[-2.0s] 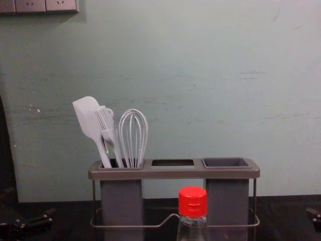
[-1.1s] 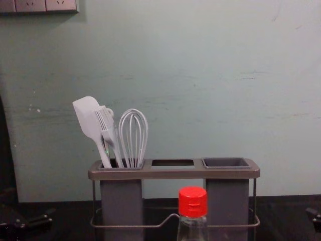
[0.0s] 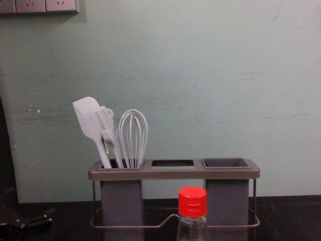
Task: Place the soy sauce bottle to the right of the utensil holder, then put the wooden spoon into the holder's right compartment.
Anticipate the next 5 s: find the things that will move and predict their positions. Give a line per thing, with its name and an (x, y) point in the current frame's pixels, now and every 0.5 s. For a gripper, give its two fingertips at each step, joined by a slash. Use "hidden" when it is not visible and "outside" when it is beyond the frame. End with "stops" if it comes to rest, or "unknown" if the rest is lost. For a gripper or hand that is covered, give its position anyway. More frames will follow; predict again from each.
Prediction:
soy sauce bottle with red cap: (193, 221) (193, 221) (193, 221) (193, 221) (193, 221) (193, 221) (193, 221) (193, 221) (193, 221) (205, 210) (248, 212)
right gripper: outside outside (282, 240)/(297, 205) (222, 236)/(246, 203) (187, 226)/(214, 193) (173, 219)/(200, 190) (170, 217)/(195, 192) (168, 215)/(190, 194) (170, 212)/(187, 198) (184, 184)/(201, 172) outside

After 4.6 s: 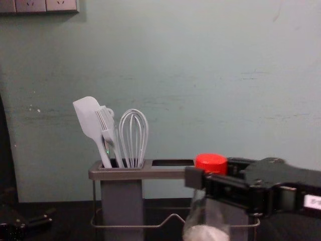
soy sauce bottle with red cap: (208, 207) (258, 213) (308, 220) (312, 205) (305, 198) (299, 200) (295, 201) stops
right gripper: (187, 177)/(204, 166) outside outside (306, 158)/(315, 152) (292, 159)/(306, 154) (284, 163)/(298, 158) (279, 166)/(294, 160) (275, 168)/(293, 160) (275, 162)/(300, 152) (278, 150)/(309, 138) (284, 113)/(315, 100)

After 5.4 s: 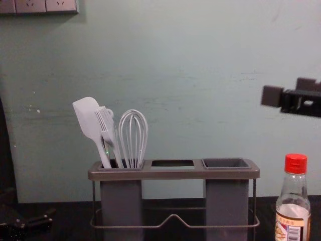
right gripper: (263, 95)/(298, 85) (221, 185)/(258, 177) outside outside outside outside outside outside outside outside outside

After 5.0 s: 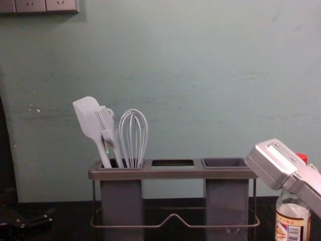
wooden spoon: hidden hidden (235, 200) (230, 122) (220, 68) (218, 63) (221, 76) (218, 94) (221, 114) (225, 134) (228, 149)
right gripper: outside outside (198, 171)/(218, 156) (196, 64)/(215, 59) (191, 1)/(209, 0) (191, 4)/(208, 4) (197, 23)/(212, 24) (194, 42)/(209, 43) (197, 63)/(211, 64) (201, 86)/(215, 86) (206, 103)/(221, 102)

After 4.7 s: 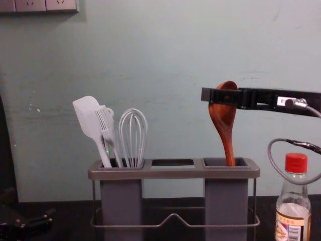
wooden spoon: (227, 143) (229, 154) (230, 161) (229, 166) (223, 164) (213, 162) (210, 162) stops
right gripper: (203, 94)/(217, 94) (209, 109)/(223, 107) (211, 120)/(226, 118) (210, 129)/(225, 126) (209, 142)/(234, 136) (208, 128)/(243, 122) (230, 108)/(265, 105) (277, 90)/(312, 93) outside outside outside

